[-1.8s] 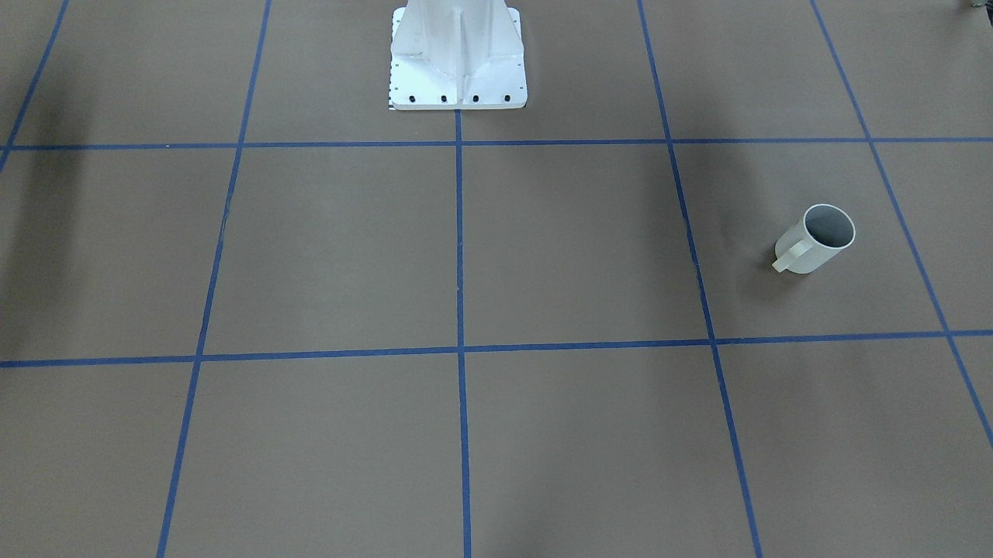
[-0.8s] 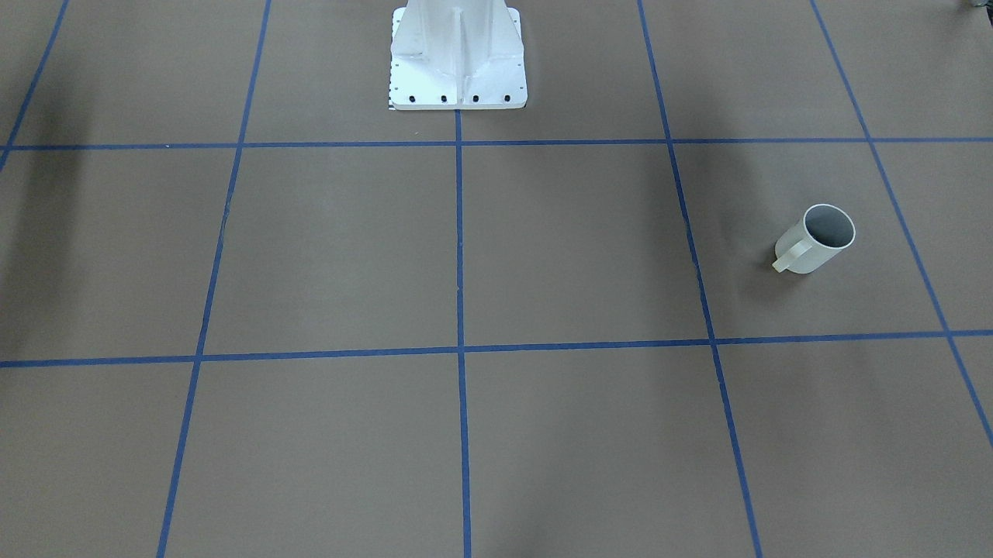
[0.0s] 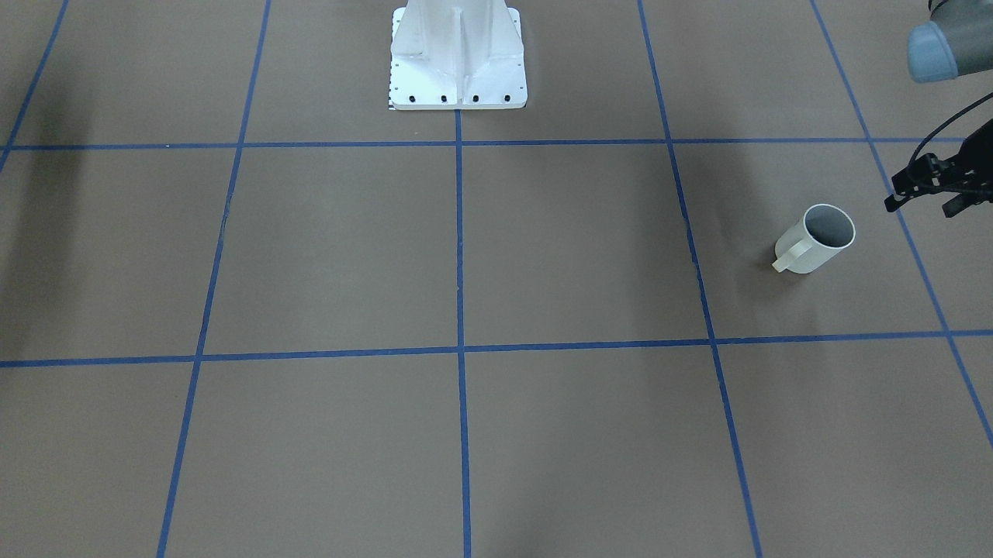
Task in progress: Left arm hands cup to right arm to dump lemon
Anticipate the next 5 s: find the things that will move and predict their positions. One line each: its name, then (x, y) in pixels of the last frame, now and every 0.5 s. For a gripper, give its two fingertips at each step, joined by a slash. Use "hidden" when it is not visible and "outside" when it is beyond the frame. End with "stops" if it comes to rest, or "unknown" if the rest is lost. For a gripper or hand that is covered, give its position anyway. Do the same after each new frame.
white mug: (815, 240) (815, 240) (805, 243) (795, 246) (728, 257) (635, 273) (575, 276) (514, 280) (453, 284) (431, 268) (411, 252)
yellow-green lemon: hidden hidden hidden hidden hidden (634, 270) (575, 274) (515, 279) (456, 283) (434, 266) (412, 247)
robot's left gripper: (942, 214)/(888, 209) (890, 221)/(839, 214) (860, 231)/(831, 227) (835, 235)/(833, 235) (780, 246)/(779, 246) (664, 255)/(662, 255) (564, 271)/(562, 272) (523, 282)/(520, 284) (482, 257)/(480, 259) (447, 230)/(444, 231) (438, 219)/(436, 221)
robot's right gripper: outside outside outside outside outside (86, 264)/(32, 282) (258, 250)/(206, 277) (411, 204)/(355, 233) (449, 206)/(388, 228) (445, 219)/(380, 235) (438, 220)/(372, 233)

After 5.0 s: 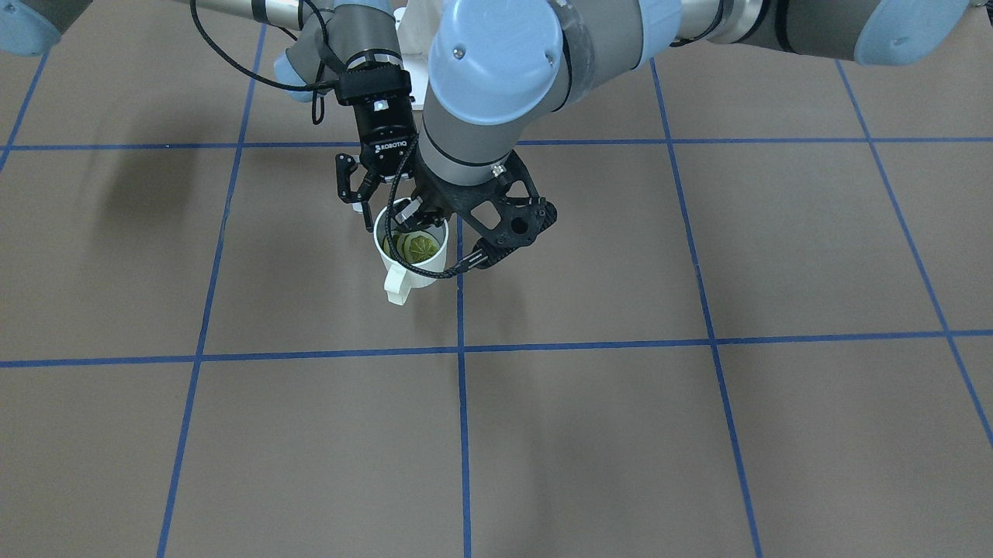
white mug: (411, 253) (401, 234) (399, 227) (398, 221) (397, 215) (335, 218) (261, 223) hidden hidden hidden hidden
yellow-green lemon: (413, 248) (406, 228) (403, 220) (401, 214) (399, 207) (334, 213) (258, 220) hidden hidden hidden hidden
robot's left gripper: (438, 220)/(436, 221) (428, 200)/(425, 202) (427, 188)/(425, 189) (423, 183)/(420, 184) (421, 179)/(417, 181) (439, 157)/(397, 179) (468, 159)/(402, 193) (477, 172)/(413, 207) (479, 176)/(415, 211) stops
robot's right gripper: (438, 220)/(372, 233) (437, 222)/(371, 234) (436, 222)/(370, 235) (435, 223)/(369, 235) (434, 225)/(375, 236) (427, 224)/(370, 235) (347, 228)/(292, 246) (147, 239)/(91, 260) outside outside outside

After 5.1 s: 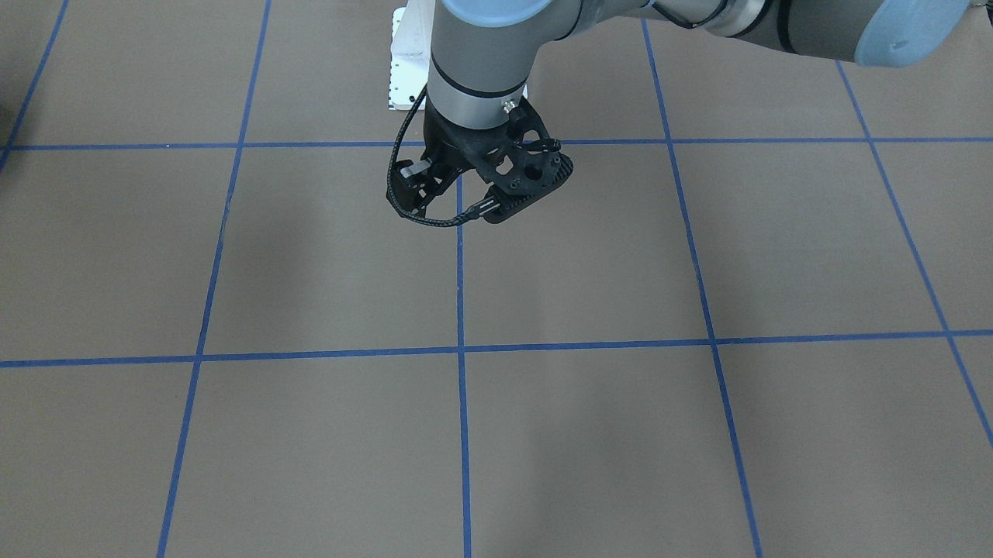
white mug: hidden hidden hidden hidden hidden hidden hidden hidden (3, 256) (136, 298) (296, 278)
robot's left gripper: (481, 182)/(418, 217) (481, 184)/(419, 218) (484, 183)/(421, 218) (488, 186)/(426, 221) (494, 181)/(432, 219) (498, 180)/(436, 219) (500, 182)/(438, 221) (502, 184)/(440, 223) (504, 191)/(443, 230) (502, 201)/(439, 239) (495, 203)/(431, 239)
robot's right gripper: outside outside outside outside outside outside outside outside outside (163, 312)/(129, 329) (356, 292)/(300, 303)

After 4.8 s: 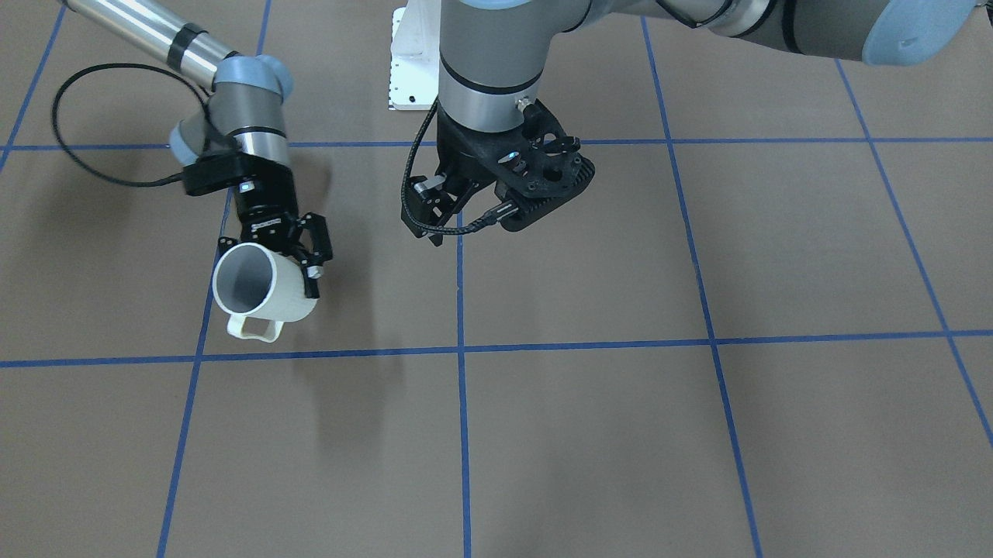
white mug: (265, 288) (366, 256) (407, 244) (411, 245) (414, 246) (413, 245) (414, 242) (415, 238) (412, 233) (423, 227) (517, 223)
robot's left gripper: (499, 204)/(435, 241) (487, 203)/(424, 238) (475, 202)/(420, 232) (474, 201)/(425, 228) (468, 197)/(422, 222) (453, 201)/(429, 214) (448, 203)/(433, 211) (444, 203)/(438, 206) (442, 199)/(439, 200) (442, 193)/(440, 195) (530, 199)/(527, 200)
robot's right gripper: (311, 303)/(258, 316) (422, 269)/(363, 274) (451, 257)/(393, 259) (452, 260)/(393, 261) (447, 266)/(387, 266) (446, 265)/(386, 266) (448, 262)/(388, 263) (450, 257)/(390, 259) (450, 249)/(384, 252) (444, 251)/(381, 254) (414, 275)/(349, 280)

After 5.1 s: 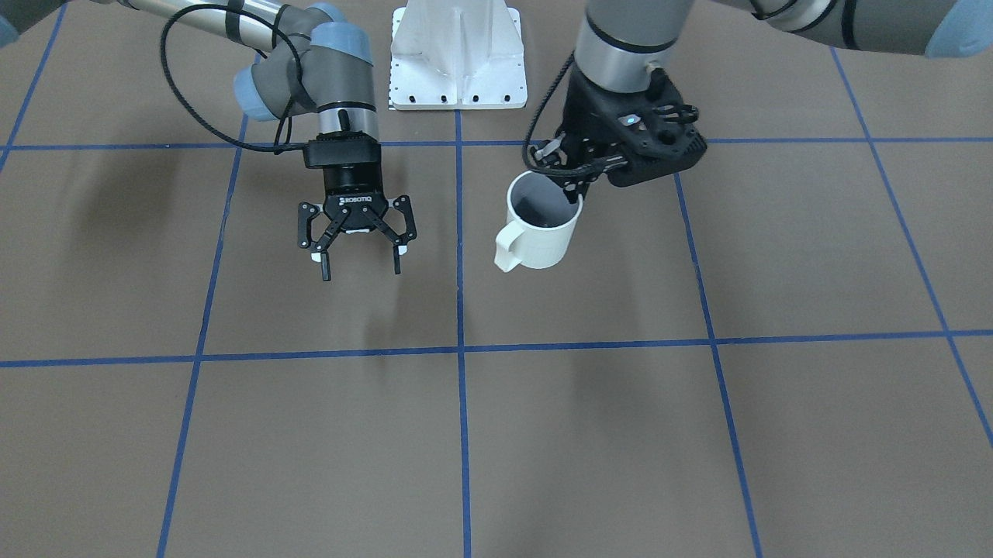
white mug: (540, 222) (628, 221) (716, 221) (804, 220) stops
robot's left gripper: (570, 200)/(568, 201) (693, 213)/(691, 213) (795, 217)/(793, 217) (843, 211)/(841, 211) (841, 207)/(839, 207) (855, 208)/(833, 210) (958, 208)/(901, 211) outside/(983, 211) outside stops
robot's right gripper: (396, 278)/(331, 284) (309, 294)/(239, 304) (196, 306)/(122, 321) (73, 288)/outside (27, 265)/outside outside outside outside outside outside outside

